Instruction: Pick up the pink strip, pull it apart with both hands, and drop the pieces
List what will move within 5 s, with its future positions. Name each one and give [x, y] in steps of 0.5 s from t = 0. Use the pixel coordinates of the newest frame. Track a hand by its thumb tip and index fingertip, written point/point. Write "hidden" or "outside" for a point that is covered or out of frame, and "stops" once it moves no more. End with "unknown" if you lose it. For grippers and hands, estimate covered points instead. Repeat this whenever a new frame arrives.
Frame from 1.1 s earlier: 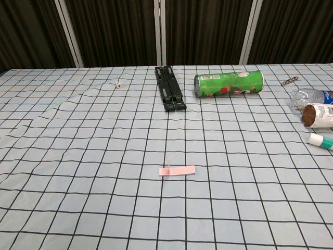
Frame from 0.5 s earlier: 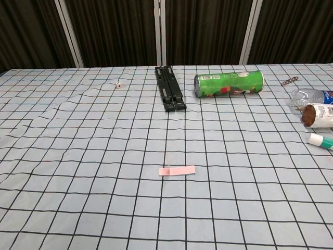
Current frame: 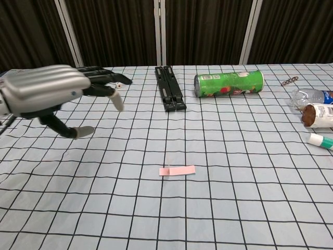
pink paper strip: [167, 166] [167, 166] [167, 166] [165, 168] [161, 153] [146, 99] [158, 64] [174, 54] [185, 54] [195, 53] [201, 53]
blue and pink two-sided strip: [177, 171] [177, 171] [177, 171] [176, 171] [171, 163] [152, 110] [161, 82] [177, 74] [189, 74] [199, 72] [205, 72]
left robot hand: [93, 130]/[121, 110] [147, 151]/[167, 145] [161, 158]/[175, 156] [162, 161]/[165, 162] [164, 145]/[167, 146] [146, 88]/[149, 87] [159, 51]/[161, 51] [175, 41]/[177, 42] [185, 42]/[187, 43] [195, 40]/[197, 41] [201, 40]/[203, 41]
right robot hand: outside outside outside outside outside outside [255, 98]/[245, 72] [239, 97]/[231, 74] [215, 95]/[213, 77] [209, 92]/[210, 79] [209, 88]/[210, 76]

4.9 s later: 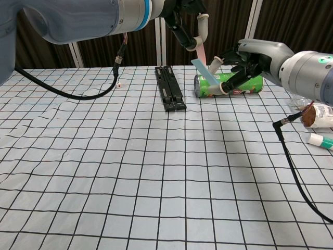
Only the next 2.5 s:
pink paper strip: [201, 53] [203, 52] [202, 46] [187, 28] [116, 62] [104, 161]
blue and pink two-sided strip: [205, 72] [206, 73] [212, 77] [224, 96] [218, 146] [217, 147]
left robot hand: [201, 40]/[202, 41] [203, 39]/[205, 40] [201, 34]/[202, 35] [185, 11]/[187, 11] [118, 49]/[132, 19] [19, 64]/[16, 34]
right robot hand: [209, 90]/[210, 76] [210, 84]/[212, 76] [214, 88]/[216, 80] [227, 104]/[228, 97] [250, 119]/[239, 65] [324, 94]/[297, 27]

